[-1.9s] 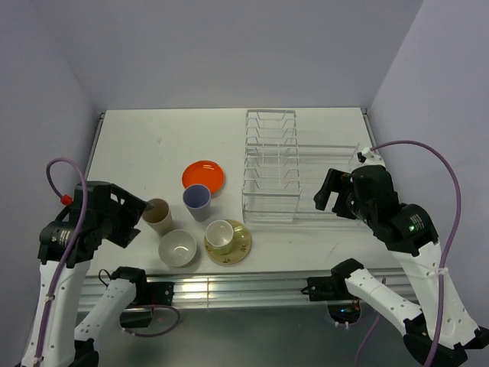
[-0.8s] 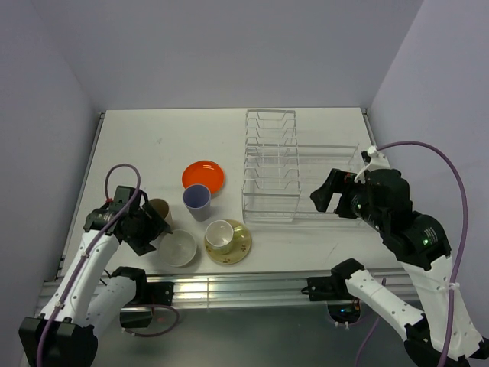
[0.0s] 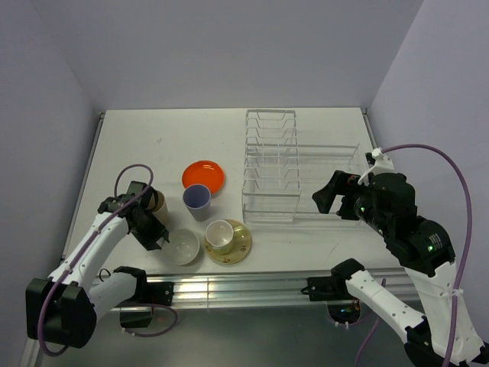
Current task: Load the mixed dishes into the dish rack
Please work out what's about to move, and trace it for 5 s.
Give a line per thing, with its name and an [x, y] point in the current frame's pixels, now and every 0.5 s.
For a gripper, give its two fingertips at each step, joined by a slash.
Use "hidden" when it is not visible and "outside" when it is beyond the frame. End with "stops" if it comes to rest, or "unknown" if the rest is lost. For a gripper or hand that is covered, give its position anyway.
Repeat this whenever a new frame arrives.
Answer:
floral ceramic bowl: [181, 247] [185, 238] [186, 234] [189, 230] [183, 237] [181, 225] [205, 188] [234, 150] [242, 137] [242, 130] [240, 139]
beige plastic cup: [155, 208] [160, 206] [163, 205] [166, 203] [163, 200] stops
robot's left gripper: [160, 247]/[167, 241] [168, 245]/[171, 242] [167, 248]/[177, 240] [175, 238]/[176, 238] [169, 248]/[169, 248] [165, 240]/[165, 240] [193, 203]/[193, 203] [222, 158]/[222, 158] [233, 149]/[233, 149] [232, 138]/[232, 138] [227, 154]/[227, 154]
robot's right gripper: [314, 194]/[342, 197] [315, 193]/[343, 197] [317, 193]/[344, 197] [317, 194]/[344, 197] [316, 193]/[344, 197] [313, 184]/[340, 186] [293, 150]/[317, 153] [265, 146]/[278, 152] [263, 145]/[266, 152] [267, 140]/[277, 146] [252, 146]/[271, 150]

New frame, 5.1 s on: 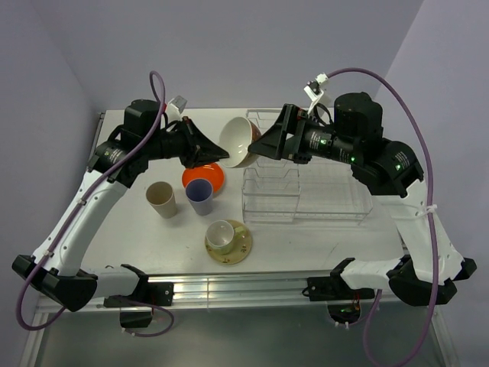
floral ceramic bowl: [240, 142] [241, 140] [245, 141] [252, 141] [259, 140] [269, 140] [276, 143] [284, 145] [302, 145] [326, 143] [338, 148]
robot's left gripper: [227, 154]/[227, 154] [228, 152]/[228, 152] [232, 152]/[232, 152] [238, 151]/[238, 150] [247, 151]/[247, 151] [260, 150]/[261, 149] [267, 149]/[275, 139] [266, 150]/[276, 137] [251, 150]/[261, 136] [226, 149]/[238, 137] [214, 148]/[225, 138]
robot's right gripper: [249, 147]/[270, 151] [248, 144]/[269, 148] [238, 141]/[260, 146] [241, 139]/[261, 145] [252, 140]/[270, 147] [265, 140]/[284, 146] [268, 145]/[286, 150] [279, 143]/[296, 150] [295, 140]/[313, 149] [320, 138]/[341, 148] [334, 148]/[356, 159]

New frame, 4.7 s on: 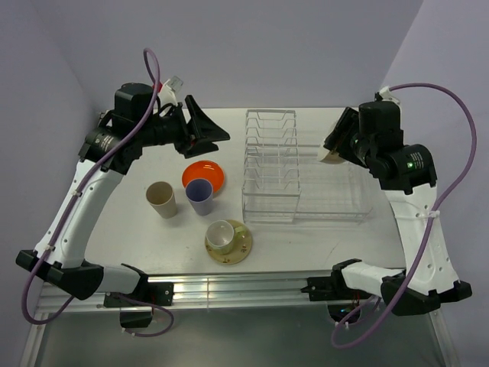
floral ceramic bowl: [336, 144] [340, 153] [344, 162] [344, 168] [344, 173] [341, 177] [339, 179] [339, 182] [337, 186] stops
robot's left gripper: [217, 147]/[228, 136] [212, 151]/[223, 141] [205, 158]/[216, 148] [200, 160]/[211, 151] [198, 161]/[209, 151] [196, 160]/[206, 150] [194, 160]/[205, 150] [194, 165]/[204, 154] stops
robot's right gripper: [328, 140]/[350, 150] [336, 154]/[357, 163] [340, 160]/[361, 167] [343, 166]/[363, 169] [343, 171]/[362, 172] [338, 176]/[356, 175] [336, 178]/[353, 176] [329, 185]/[352, 181] [323, 184]/[348, 182] [325, 188]/[351, 188] [325, 189]/[351, 189]

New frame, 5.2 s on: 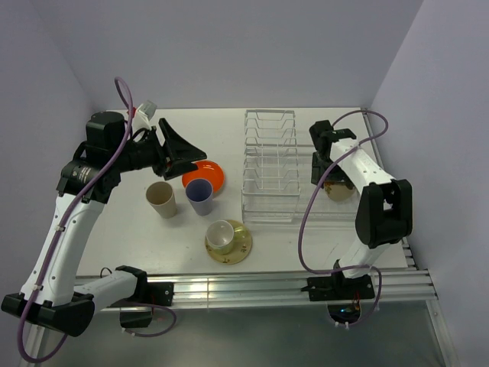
floral ceramic bowl: [339, 187] [335, 184] [329, 184] [329, 184] [327, 184] [325, 182] [321, 181] [304, 176] [287, 172] [276, 169] [270, 168]
robot's left gripper: [197, 166]/[205, 154] [197, 166]/[205, 155] [197, 165]/[206, 153] [198, 167]/[206, 155] [197, 169]/[205, 157] [189, 170]/[199, 159] [185, 172]/[196, 161] [186, 172]/[197, 160] [184, 175]/[195, 163] [173, 207]/[186, 196] [177, 215]/[189, 206]
robot's right gripper: [324, 187]/[351, 188] [321, 180]/[347, 179] [315, 174]/[341, 176] [321, 168]/[347, 173] [348, 180]/[348, 180] [347, 180]/[347, 180] [339, 181]/[339, 181] [309, 173]/[309, 173] [310, 166]/[310, 166] [289, 167]/[289, 167] [306, 155]/[317, 159]

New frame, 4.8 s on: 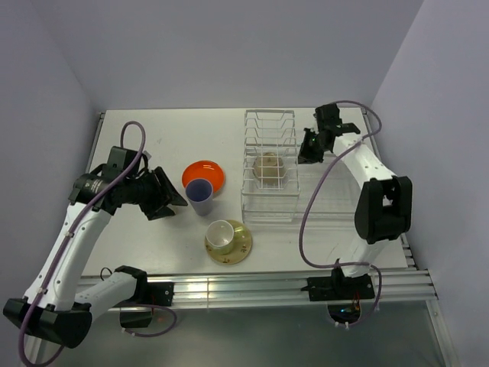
light green mug: [222, 236] [222, 236] [222, 236] [222, 234] [217, 235] [215, 206] [229, 191] [267, 152] [271, 141] [273, 133] [272, 130]
robot's left gripper: [174, 212]/[186, 203] [192, 222]/[205, 215] [198, 232]/[211, 227] [208, 240]/[215, 238] [204, 240]/[206, 240] [202, 214]/[204, 213] [222, 197]/[223, 196] [265, 156]/[266, 154] [268, 152]/[268, 150] [272, 144]/[272, 142] [274, 143]/[274, 142]
robot's right gripper: [298, 162]/[298, 162] [316, 157]/[333, 163] [323, 163]/[341, 171] [326, 162]/[345, 169] [327, 162]/[346, 169] [323, 152]/[342, 159] [297, 148]/[309, 159] [298, 138]/[295, 152] [304, 138]/[297, 145] [298, 133]/[292, 141] [286, 132]/[284, 143]

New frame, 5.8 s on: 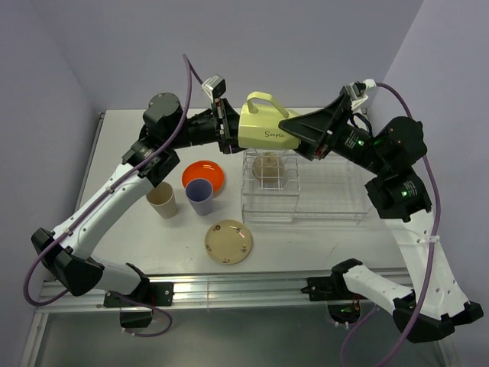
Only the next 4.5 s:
light green mug: [270, 125] [264, 134] [264, 135] [288, 130] [312, 128] [342, 138] [345, 152] [328, 158] [311, 157] [310, 167]
robot's left gripper: [269, 138]/[269, 137] [267, 149]/[269, 137] [259, 150]/[261, 133] [241, 146]/[240, 129] [202, 154]/[212, 142] [189, 183]/[201, 175] [187, 186]/[199, 177] [184, 190]/[196, 181] [180, 195]/[192, 186] [180, 203]/[193, 192]
robot's right gripper: [279, 123]/[277, 135] [273, 131]/[276, 143] [274, 130]/[277, 143] [286, 133]/[290, 146] [322, 119]/[331, 137] [345, 129]/[360, 149] [344, 147]/[361, 166] [328, 146]/[346, 161] [306, 146]/[326, 157] [304, 157]/[325, 166]

